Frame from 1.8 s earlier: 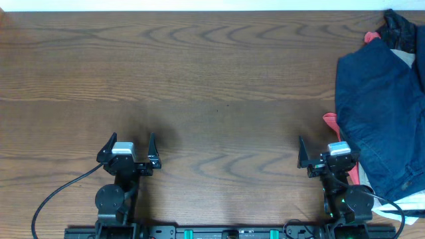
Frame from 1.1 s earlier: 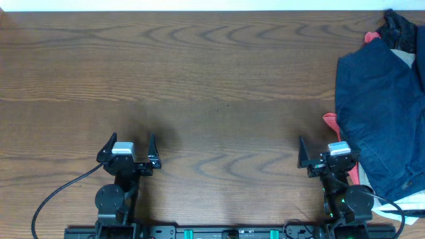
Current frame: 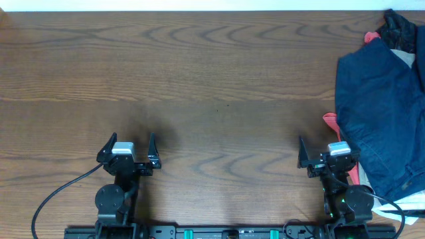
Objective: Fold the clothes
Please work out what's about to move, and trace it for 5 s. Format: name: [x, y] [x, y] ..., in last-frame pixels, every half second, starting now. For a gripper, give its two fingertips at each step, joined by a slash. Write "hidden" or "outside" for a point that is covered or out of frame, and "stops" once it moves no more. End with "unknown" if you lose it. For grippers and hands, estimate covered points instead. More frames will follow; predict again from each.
navy blue shorts: [384, 114] [384, 114] [384, 114] [384, 114] [384, 114] [384, 114] [384, 114] [384, 114] [384, 114] [386, 108] [374, 104]
robot's left gripper: [118, 134]/[153, 135] [118, 134]/[153, 135] [118, 134]/[153, 135] [118, 134]/[153, 135] [118, 135]/[152, 135] [118, 127]/[152, 125] [120, 118]/[155, 115] [121, 118]/[155, 115] [121, 118]/[155, 115] stops
robot's right gripper: [301, 137]/[337, 130] [301, 137]/[337, 130] [301, 137]/[337, 130] [302, 137]/[339, 130] [306, 136]/[343, 133] [314, 127]/[351, 126] [308, 109]/[344, 107] [321, 93]/[351, 97] [331, 101]/[344, 106] [337, 89]/[337, 89] [277, 56]/[277, 56]

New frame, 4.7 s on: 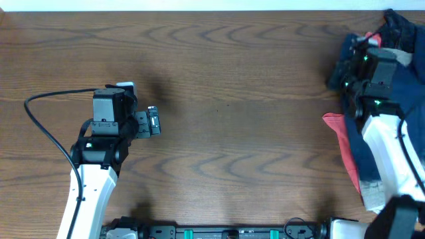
navy blue shorts: [386, 106] [366, 103] [345, 99] [328, 96] [328, 96] [328, 96] [328, 96] [326, 94] stops
robot's left gripper: [121, 116]/[155, 113] [121, 112]/[155, 110] [126, 111]/[159, 109] [150, 114]/[178, 107] [198, 130]/[224, 124] [244, 143]/[270, 141] [268, 141]/[286, 139] [258, 127]/[258, 127] [165, 75]/[167, 74] [200, 105]/[219, 100] [254, 124]/[271, 122]
robot's right gripper: [334, 61]/[334, 61] [245, 62]/[250, 61] [263, 82]/[294, 78] [312, 105]/[346, 110] [315, 110]/[349, 116] [315, 110]/[349, 117] [315, 112]/[349, 118] stops

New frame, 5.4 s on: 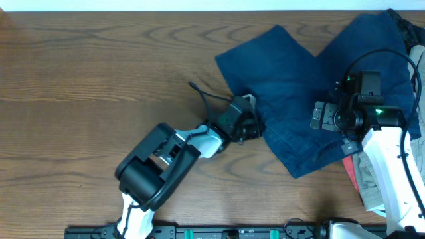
navy blue shorts: [324, 92] [317, 87] [317, 87] [317, 87] [309, 84] [270, 82] [242, 81] [228, 85] [193, 95] [173, 101] [175, 101]
robot's left gripper: [262, 127]/[263, 127] [170, 66]/[171, 65] [205, 96]/[220, 90] [251, 124]/[270, 120] [265, 123]/[265, 123] [166, 71]/[178, 63] [175, 124]/[197, 107] [192, 116]/[200, 111] [147, 108]/[148, 107] [105, 132]/[123, 106] [110, 140]/[134, 119]
robot's right gripper: [315, 116]/[349, 122] [315, 115]/[349, 121] [315, 116]/[349, 122] [315, 117]/[349, 123] [315, 117]/[349, 123] [315, 117]/[348, 123] [314, 116]/[348, 123] [314, 117]/[348, 123] [314, 117]/[348, 123] [303, 116]/[334, 122] [273, 122]/[300, 128]

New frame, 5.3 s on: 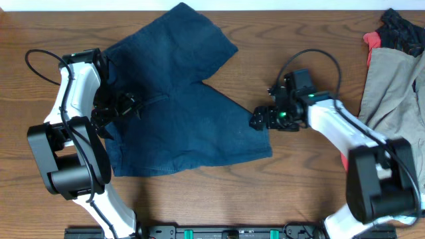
navy blue shorts: [176, 101] [202, 106] [228, 111] [243, 114] [243, 114] [239, 104] [235, 101] stops
robot's left gripper: [113, 138]/[139, 118] [114, 135]/[139, 116] [127, 129]/[153, 112] [135, 120]/[160, 102] [152, 113]/[176, 98] [172, 79]/[173, 79] [150, 108]/[177, 95] [138, 124]/[168, 113] [149, 156]/[174, 135] [160, 172]/[176, 145] [166, 167]/[180, 142]
robot's right gripper: [251, 124]/[276, 125] [259, 125]/[259, 125] [327, 133]/[327, 133] [322, 139]/[339, 147] [327, 131]/[344, 139] [329, 128]/[347, 136] [314, 126]/[343, 139] [319, 135]/[343, 160] [310, 156]/[325, 185] [299, 160]/[313, 187] [297, 169]/[310, 196]

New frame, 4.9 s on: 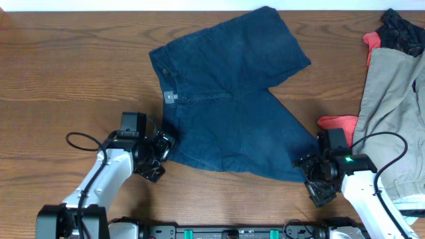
navy blue shorts: [232, 101] [232, 101] [231, 101] [224, 101] [224, 96] [227, 92] [220, 90] [213, 90] [207, 89] [205, 86] [205, 86]
robot's left gripper: [164, 170]/[177, 145] [171, 159]/[182, 139] [174, 156]/[178, 150] [174, 167]/[174, 167] [167, 139]/[167, 139] [163, 124]/[163, 124] [154, 112]/[154, 112] [140, 97]/[141, 96] [132, 97]/[142, 86] [117, 115]/[129, 99] [124, 128]/[141, 106]
robot's right gripper: [296, 169]/[310, 196] [300, 171]/[308, 189] [301, 171]/[302, 173] [306, 167]/[306, 167] [328, 120]/[328, 120] [338, 85]/[338, 85] [307, 51]/[307, 51] [274, 35]/[274, 35] [244, 38]/[263, 35] [255, 61]/[274, 60] [258, 82]/[274, 80]

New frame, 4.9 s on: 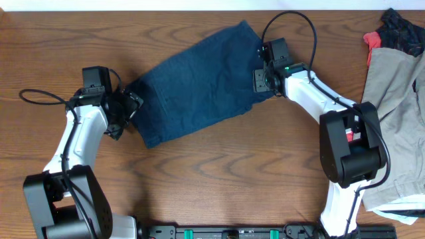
navy blue shorts: [205, 86] [202, 86] [208, 87] [214, 91] [199, 98] [195, 105] [200, 105] [213, 104] [226, 104] [232, 109] [247, 111]
robot's left gripper: [122, 126]/[139, 104] [134, 133]/[150, 111] [149, 120]/[161, 106] [158, 124]/[158, 123] [146, 96]/[147, 95] [154, 87]/[155, 86] [155, 87]/[155, 86] [186, 85]/[187, 84] [228, 84]/[229, 84] [230, 87]/[240, 83] [185, 80]/[200, 71]
robot's right gripper: [257, 80]/[274, 78] [270, 99]/[275, 99] [276, 102]/[283, 102] [265, 83]/[266, 83] [217, 116]/[217, 116] [180, 137]/[183, 135] [242, 100]/[249, 98] [257, 119]/[263, 118] [256, 119]/[261, 119] [265, 129]/[274, 128] [301, 98]/[316, 101]

